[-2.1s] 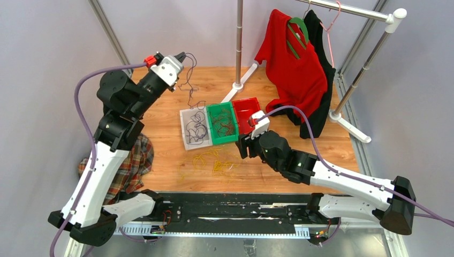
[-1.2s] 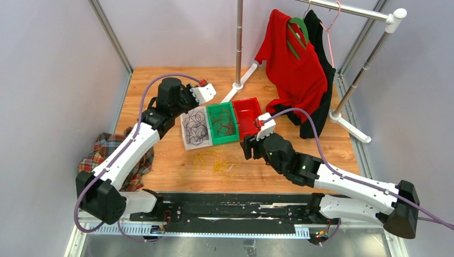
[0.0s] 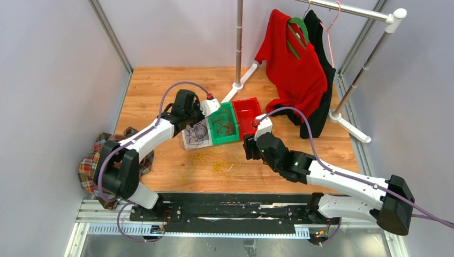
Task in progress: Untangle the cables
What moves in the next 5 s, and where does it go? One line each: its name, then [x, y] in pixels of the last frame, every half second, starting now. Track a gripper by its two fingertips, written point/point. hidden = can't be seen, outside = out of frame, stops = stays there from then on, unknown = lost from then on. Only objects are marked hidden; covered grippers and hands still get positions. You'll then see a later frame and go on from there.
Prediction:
robot's left gripper: [198, 115]/[198, 115] [200, 112]/[201, 115] [187, 94]/[197, 111] [170, 124]/[181, 136] [179, 124]/[183, 127] [183, 128]/[183, 128] [187, 118]/[187, 118] [197, 111]/[197, 112] [170, 116]/[184, 123] [178, 128]/[182, 131] [182, 128]/[182, 128]

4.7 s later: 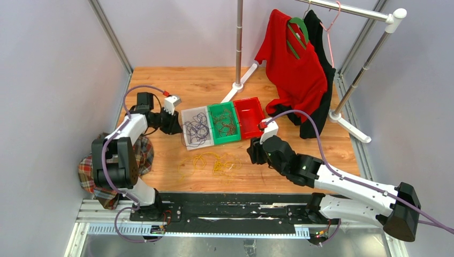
single yellow cable: [216, 161] [216, 161] [216, 161] [216, 161] [216, 161] [216, 161] [216, 161] [216, 161] [218, 156] [215, 148] [219, 135]
robot's left gripper: [180, 129]/[182, 130] [182, 124]/[182, 124] [194, 118]/[194, 118] [196, 119]/[196, 119] [187, 109]/[199, 120] [184, 111]/[197, 127] [187, 130]/[198, 145] [188, 129]/[199, 145] [189, 127]/[199, 143] [197, 121]/[204, 141] [196, 125]/[202, 147]
robot's right gripper: [248, 149]/[256, 146] [250, 149]/[255, 147] [250, 150]/[256, 148] [251, 151]/[256, 149] [250, 151]/[256, 149] [238, 157]/[248, 153] [230, 164]/[237, 161] [236, 159]/[243, 157] [237, 162]/[238, 161] [218, 137]/[218, 136] [225, 134]/[225, 134]

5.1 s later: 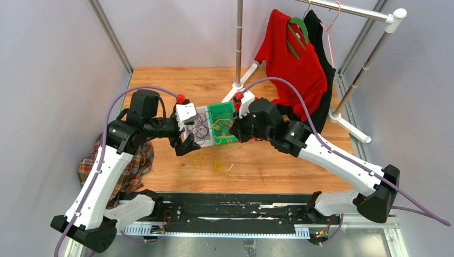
single yellow cable: [223, 131] [249, 121] stops
tangled yellow cable bundle: [206, 166] [206, 166] [206, 166] [206, 166] [206, 166] [206, 166] [204, 164] [200, 164] [198, 166] [196, 164] [195, 151]
robot's left gripper: [194, 124]/[201, 146] [185, 130]/[195, 149] [183, 133]/[193, 153] [184, 144]/[191, 162] [181, 142]/[190, 159] [180, 135]/[189, 153] [182, 134]/[191, 152] [188, 135]/[194, 153] [194, 148]/[195, 153] [196, 143]/[196, 143] [192, 133]/[192, 133]
robot's right gripper: [230, 130]/[231, 130] [257, 113]/[257, 113] [248, 110]/[257, 107] [242, 124]/[253, 120] [223, 159]/[231, 153] [211, 159]/[216, 154] [212, 153]/[212, 153] [200, 157]/[200, 156] [198, 157]/[199, 156] [196, 154]/[200, 149] [201, 150]/[204, 148]

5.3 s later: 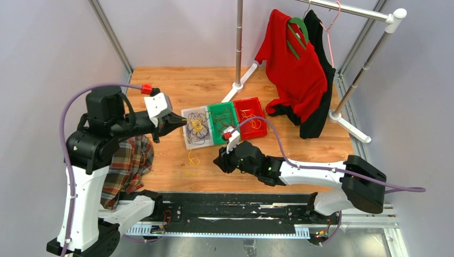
tangled yellow cable bundle: [194, 142] [196, 148] [195, 149] [194, 150] [195, 151] [198, 150] [195, 150] [193, 151] [195, 153] [195, 157] [199, 160]
robot's left gripper: [188, 121]/[188, 121] [187, 118]/[187, 118] [190, 122]/[190, 122] [190, 123]/[190, 123] [190, 124]/[190, 124] [190, 124]/[190, 124] [190, 124]/[190, 124] [190, 125]/[190, 125] [190, 126]/[190, 126] [190, 127]/[190, 127] [191, 130]/[191, 130]
robot's right gripper: [213, 161]/[216, 158] [213, 150]/[222, 142] [203, 142]/[212, 131] [193, 147]/[199, 139] [199, 134]/[199, 134] [229, 131]/[229, 131] [195, 147]/[203, 138] [193, 139]/[194, 138] [208, 131]/[208, 131] [191, 143]/[202, 131] [185, 133]/[194, 125]

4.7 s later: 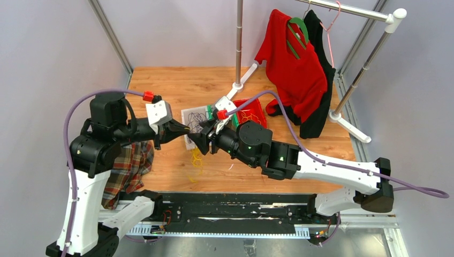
tangled yellow cable bundle: [196, 160] [198, 160] [199, 154] [210, 132] [214, 147] [213, 153] [213, 161] [210, 177] [212, 175] [213, 171] [217, 169]
robot's left gripper: [190, 130]/[190, 130] [191, 132]/[191, 132] [191, 135]/[191, 135] [186, 124]/[187, 127] [193, 135]/[198, 154] [198, 147]/[199, 155] [196, 134]/[198, 148] [204, 152]/[204, 159] [203, 158]/[203, 161] [201, 163]/[201, 163] [201, 152]/[200, 172]
robot's right gripper: [188, 134]/[197, 124] [187, 133]/[195, 125] [199, 127]/[204, 124] [214, 119]/[215, 118] [210, 130]/[211, 130] [209, 138]/[210, 138] [212, 149]/[212, 148] [203, 156]/[203, 156] [204, 155]/[204, 155] [210, 148]/[211, 148] [214, 145]/[215, 145]

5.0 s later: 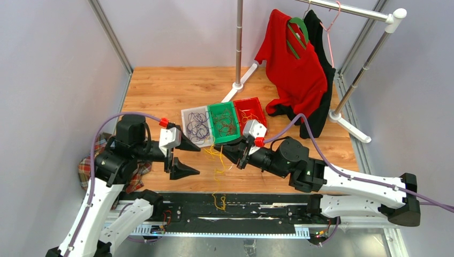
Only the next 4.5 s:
tangled yellow cable bundle: [218, 169] [212, 171] [211, 173] [214, 160] [210, 168] [209, 170] [211, 160] [233, 141] [257, 127] [271, 115]
robot's left gripper: [201, 150]/[201, 171] [201, 146]/[201, 160] [201, 156]/[201, 158] [198, 156]/[198, 156] [194, 151]/[194, 151] [193, 150]/[193, 150] [192, 153]/[192, 153] [184, 147]/[184, 147] [168, 149]/[168, 149] [139, 160]/[139, 160]
robot's right gripper: [214, 145]/[214, 145] [206, 149]/[206, 149] [205, 149]/[205, 149] [226, 131]/[228, 129] [226, 136]/[234, 129] [214, 155]/[222, 143] [217, 141]/[217, 141] [264, 116]/[264, 116] [292, 101]/[292, 101] [316, 94]/[316, 94]

